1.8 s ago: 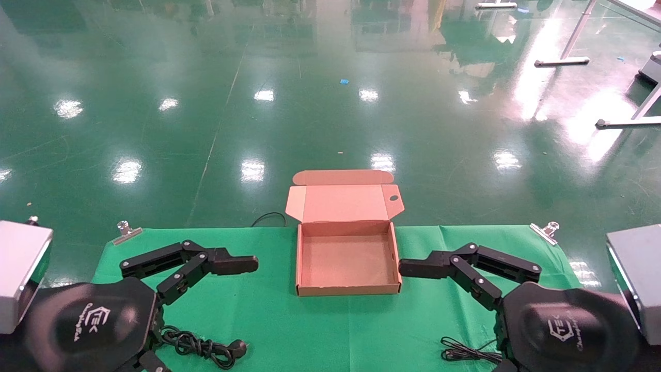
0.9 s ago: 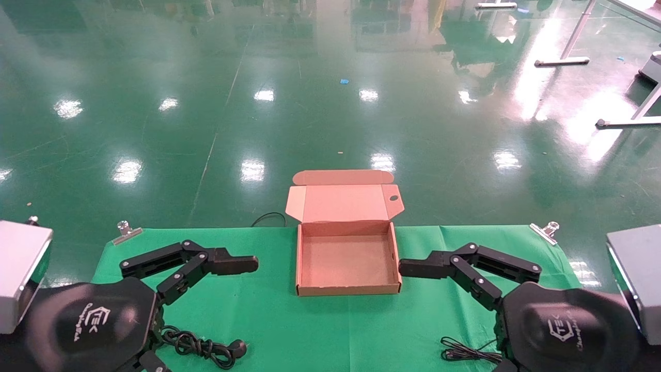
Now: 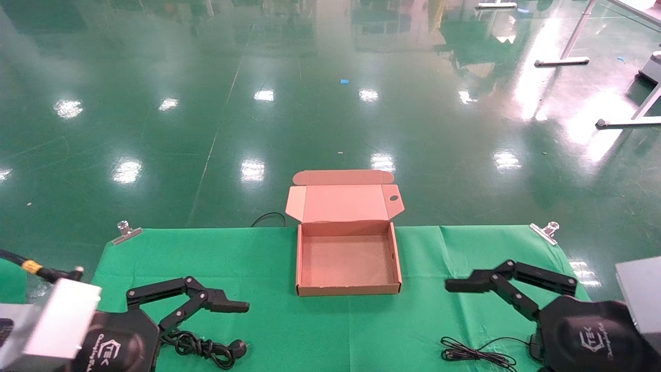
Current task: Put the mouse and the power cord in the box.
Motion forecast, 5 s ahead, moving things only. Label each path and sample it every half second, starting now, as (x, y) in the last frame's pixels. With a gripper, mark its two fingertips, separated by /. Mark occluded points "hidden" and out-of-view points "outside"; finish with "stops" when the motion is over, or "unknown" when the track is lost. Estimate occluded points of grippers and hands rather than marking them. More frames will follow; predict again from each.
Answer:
black wired mouse: (553, 352) (553, 352) (553, 352) (553, 352) (553, 352) hidden (553, 352) (553, 352) (553, 352) (555, 353) (565, 358)
robot's left gripper: outside/(240, 317) outside/(236, 328) outside/(231, 327) (198, 364)/(213, 317) (181, 353)/(196, 311) (183, 360)/(196, 318) (179, 362)/(193, 321) (179, 362)/(192, 320) (179, 361)/(193, 320) (181, 358)/(193, 324) (186, 350)/(192, 332)
robot's right gripper: outside/(450, 309) outside/(486, 333) outside/(509, 322) outside/(515, 324) outside/(510, 332) outside/(505, 348) outside/(494, 344) outside/(492, 341) outside/(491, 339) outside/(491, 344) (500, 371)/(493, 353)

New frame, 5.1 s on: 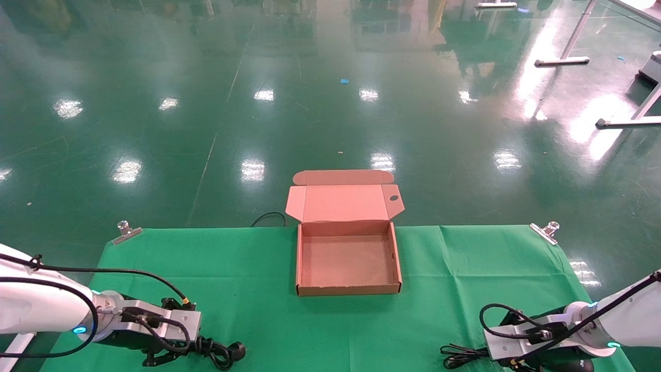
black wired mouse: (567, 359) (568, 360) (557, 353) (456, 241) (387, 243) (357, 240) (359, 242) (366, 248) (370, 251) stops
black bundled power cord: (202, 350) (202, 350) (221, 326) (287, 216) (284, 122) (261, 103) (260, 127) (282, 146) (306, 182) (331, 229) (356, 276)
robot's left gripper: (187, 349)/(192, 334) (188, 348)/(191, 335) (210, 331)/(210, 320) (273, 243)/(269, 233) (287, 142)/(281, 133) (251, 130)/(245, 120) (237, 153)/(232, 142) (261, 167)/(255, 156) (301, 205)/(299, 193) (346, 239)/(346, 228) (339, 263)/(338, 252)
robot's right gripper: (499, 370)/(493, 355) (497, 363)/(495, 359) (499, 330)/(499, 326) (460, 243)/(460, 240) (375, 226)/(375, 223) (343, 231)/(343, 228) (354, 236)/(355, 234) (355, 241)/(356, 237) (406, 229)/(412, 215) (491, 213)/(499, 179) (516, 207)/(525, 162)

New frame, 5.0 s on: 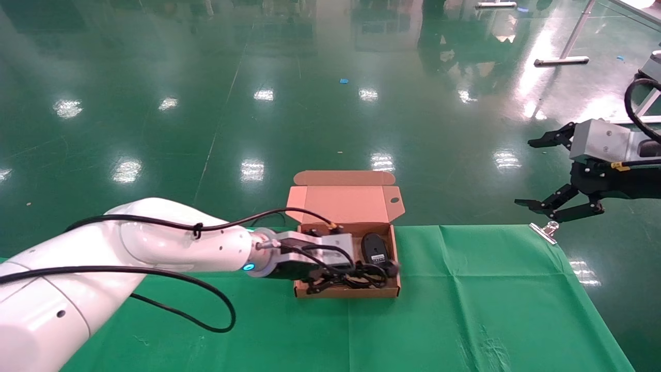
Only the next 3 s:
black bundled power cord: (356, 276) (348, 274) (342, 271) stops
robot's left gripper: (339, 263)/(338, 252) (332, 259)/(331, 248) (335, 270)/(333, 251) (346, 297)/(337, 264) (340, 305)/(325, 260) (306, 314)/(295, 256) (249, 364)/(250, 273)
robot's right gripper: (516, 207)/(525, 162) (518, 206)/(527, 161) (507, 210)/(516, 164) (460, 228)/(471, 182) (427, 254)/(438, 203) (409, 301)/(418, 235) outside/(406, 291)

